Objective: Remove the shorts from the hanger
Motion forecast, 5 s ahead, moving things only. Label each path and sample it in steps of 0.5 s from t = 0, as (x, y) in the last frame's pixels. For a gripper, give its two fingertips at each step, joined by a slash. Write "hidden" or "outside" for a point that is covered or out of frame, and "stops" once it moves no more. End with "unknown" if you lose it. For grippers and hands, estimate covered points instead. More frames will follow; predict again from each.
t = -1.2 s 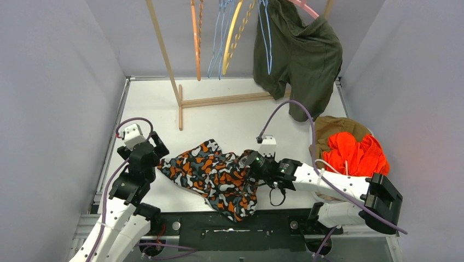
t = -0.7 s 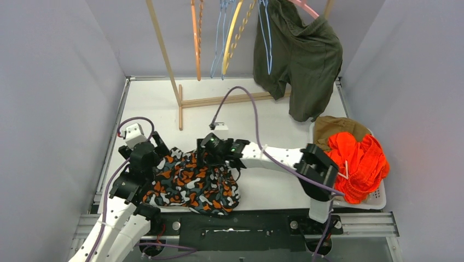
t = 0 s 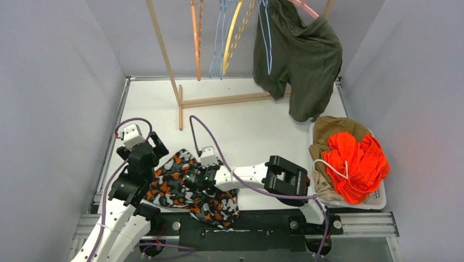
orange camouflage shorts: (193, 188) (229, 172) (248, 161) (267, 151) (306, 137) (365, 122) (339, 146) (335, 141) (309, 133) (294, 127) (325, 137)
robot's left gripper: (140, 149)/(159, 141) (165, 151)/(179, 149) stops
robot's right gripper: (220, 173)/(221, 173) (240, 151)/(243, 150) (219, 179)/(239, 173) (244, 168)/(245, 168) (318, 109)/(319, 109) (372, 98)/(373, 99) (338, 129)/(339, 129) (322, 114)/(323, 115) (320, 92)/(321, 93) (270, 108)/(272, 108) (351, 108)/(353, 108)

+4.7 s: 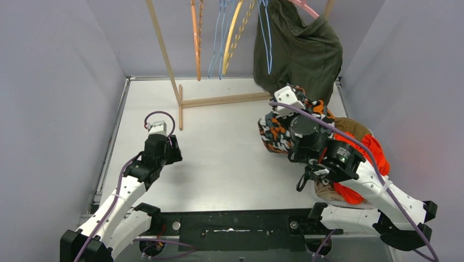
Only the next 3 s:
orange camouflage shorts: (296, 123) (349, 149) (344, 155) (345, 151) (347, 142) (346, 142) (344, 147)
robot's right gripper: (299, 105)/(300, 105) (387, 115)/(388, 115) (357, 151)/(358, 151) (388, 118)/(389, 118) (364, 129)/(365, 129) (375, 109)/(382, 108) (364, 90)/(392, 101)

